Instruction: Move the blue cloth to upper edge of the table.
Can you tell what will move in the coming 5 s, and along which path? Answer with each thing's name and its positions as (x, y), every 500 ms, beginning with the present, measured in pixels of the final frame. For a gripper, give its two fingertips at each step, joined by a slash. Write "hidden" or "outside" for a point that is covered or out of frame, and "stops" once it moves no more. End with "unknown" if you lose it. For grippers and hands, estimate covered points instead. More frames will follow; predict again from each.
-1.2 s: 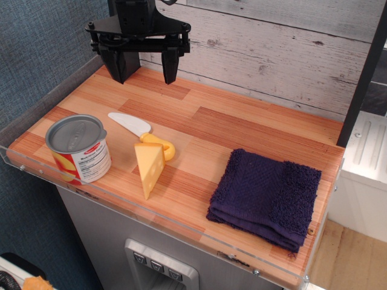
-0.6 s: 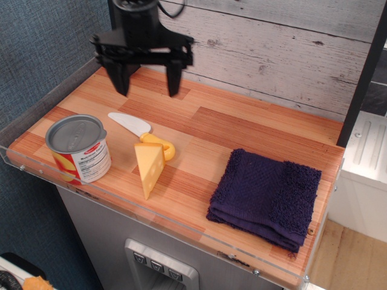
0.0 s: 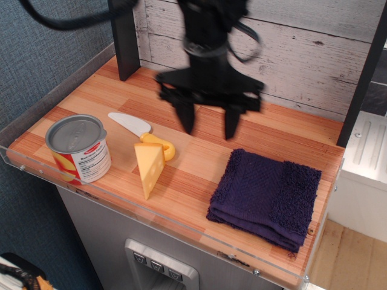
dark blue folded cloth: (266, 197) (266, 197) (267, 197) (256, 178) (237, 149) (223, 131) (210, 120) (203, 111) (202, 106) stops
black robot gripper: (189, 134)/(229, 140) (243, 181)/(254, 182) (255, 199)/(263, 201) (249, 187)/(257, 187) (235, 159)/(242, 156) (223, 141)/(229, 137) (211, 128)/(216, 123) (206, 119)/(210, 114) (205, 113)/(210, 108) (207, 112)/(212, 107) (207, 105)/(224, 88)

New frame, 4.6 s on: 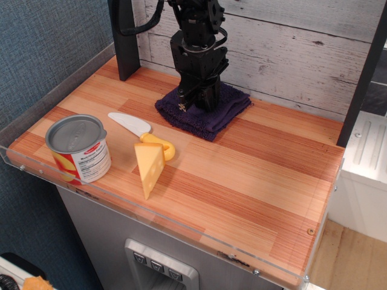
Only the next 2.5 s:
black robot gripper: (207, 112)/(212, 107) (210, 106)/(229, 90) (222, 110)/(254, 98) (234, 114)/(279, 106) (256, 134)/(312, 132) (285, 171)/(348, 176)

